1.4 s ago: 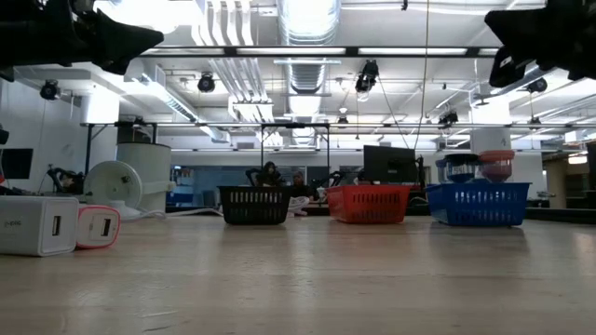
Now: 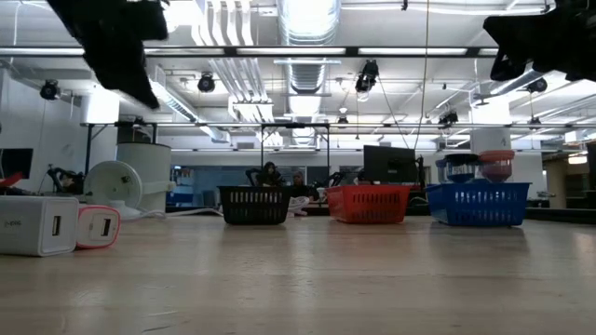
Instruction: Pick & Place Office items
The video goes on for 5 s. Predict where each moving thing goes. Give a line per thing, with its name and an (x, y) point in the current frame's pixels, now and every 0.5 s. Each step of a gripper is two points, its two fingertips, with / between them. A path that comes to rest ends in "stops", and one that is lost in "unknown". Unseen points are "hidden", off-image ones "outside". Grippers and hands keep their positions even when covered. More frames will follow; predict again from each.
white USB charger with red trim: (95, 227) (95, 227) (95, 227) (94, 227) (93, 227) (93, 227) (90, 227) (119, 163) (163, 30) (161, 0) (146, 22)
large white USB charger: (34, 226) (34, 226) (34, 226) (29, 226) (22, 225) stops
robot's left gripper: (159, 98)/(159, 97) (177, 98)/(177, 96) (156, 130)/(155, 115) (120, 185)/(114, 178) (123, 197)/(115, 193) (123, 212)/(118, 214) (129, 212)/(126, 213) (141, 176)/(133, 172) (200, 11)/outside outside (157, 15)/outside
robot's right gripper: (485, 23)/(485, 23) (482, 29)/(482, 29) (481, 30)/(481, 30) (480, 36)/(480, 36) (478, 39)/(478, 39) stops

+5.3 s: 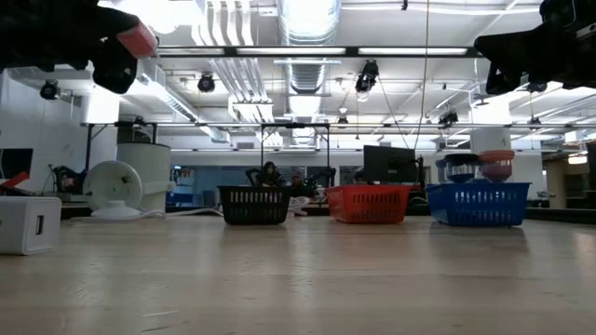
white USB charger with red trim: (137, 39) (146, 16) (168, 33) (207, 107) (238, 168) (237, 177) (237, 184) stops
robot's left gripper: (151, 29)/(137, 12) (153, 37)/(140, 21) outside (230, 60)/(237, 57) (245, 153)/(250, 156) (244, 169)/(248, 171) (242, 170)/(247, 173) (245, 156)/(251, 160) (221, 46)/(217, 35) (165, 29)/(165, 29) (152, 22)/(152, 22)

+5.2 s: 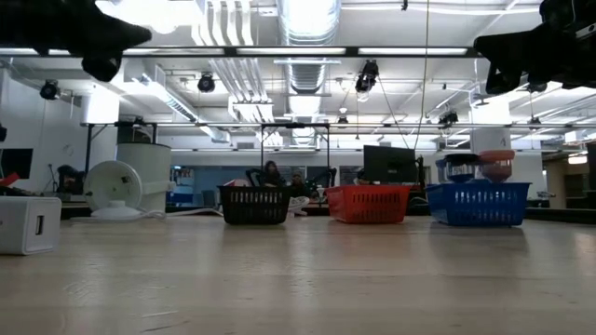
robot's left gripper: (148, 35)/(148, 35) (144, 45)/(143, 44) (143, 54)/(143, 54) (143, 35)/(143, 35) (140, 45)/(140, 45) (138, 46)/(138, 45) (136, 34)/(135, 33) (148, 0)/outside outside (195, 25)/outside (108, 94)/(49, 51)
robot's right gripper: (475, 43)/(475, 43) (475, 41)/(475, 41) (475, 43)/(474, 43) (478, 20)/(478, 20) (477, 21)/(477, 21) (472, 33)/(472, 33) (470, 36)/(470, 36) (470, 36)/(470, 36) (468, 46)/(468, 46) (468, 51)/(468, 51) (468, 53)/(468, 53)

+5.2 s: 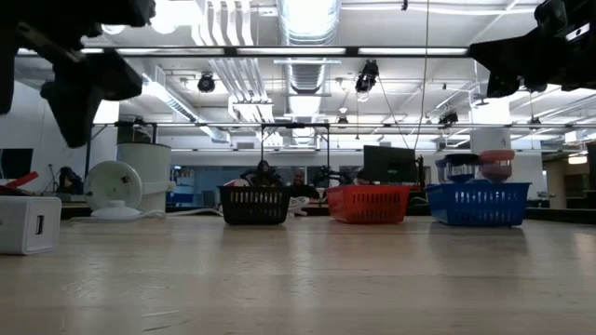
large white USB charger: (19, 225) (19, 225) (11, 225) (56, 136) (98, 72) (114, 63) (131, 55) (137, 58) (137, 63) (146, 29) (195, 49)
robot's left gripper: (99, 118)/(34, 82) (81, 177)/outside (74, 202)/(5, 192) (74, 158)/(46, 149) outside (155, 0)/outside (151, 46)/(146, 40) (146, 61)/(142, 55) (146, 67)/(142, 61) (147, 21)/(145, 13) (196, 28)/(199, 26)

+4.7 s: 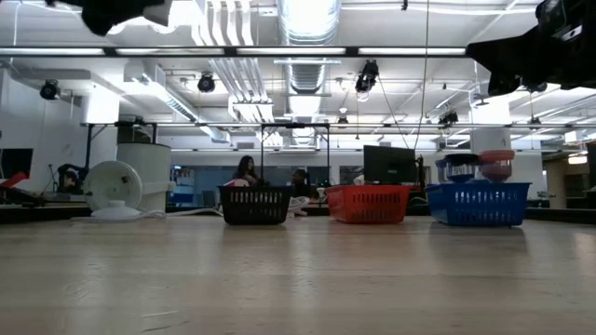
large white USB charger: (153, 6) (223, 77) (244, 121) (253, 158) (261, 183) (264, 187) stops
robot's left gripper: (159, 11)/(160, 5) (224, 63)/(227, 61) (252, 141)/(255, 140) (259, 168)/(262, 169) (257, 173)/(260, 174) (253, 155)/(259, 156) (229, 56)/(230, 51) outside (162, 13)/(162, 13) (146, 20)/(146, 20) (148, 39)/(148, 39)

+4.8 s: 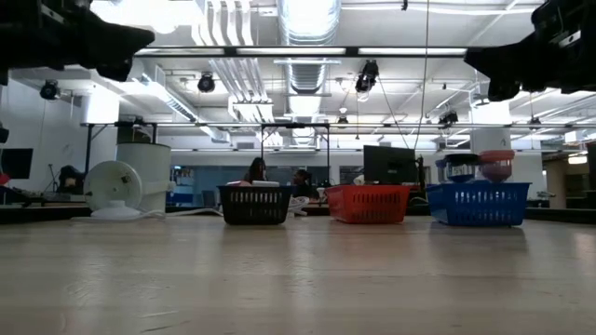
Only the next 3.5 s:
robot's left gripper: (150, 37)/(150, 37) (142, 48)/(142, 48) (148, 71)/(148, 71) (148, 71)/(148, 71) (148, 76)/(148, 76) (148, 78)/(148, 78) (148, 79)/(148, 79) (148, 84)/(148, 84)
robot's right gripper: (465, 57)/(465, 57) (465, 58)/(464, 58) (464, 58)/(464, 58) (460, 63)/(460, 64) (454, 73)/(454, 73) stops

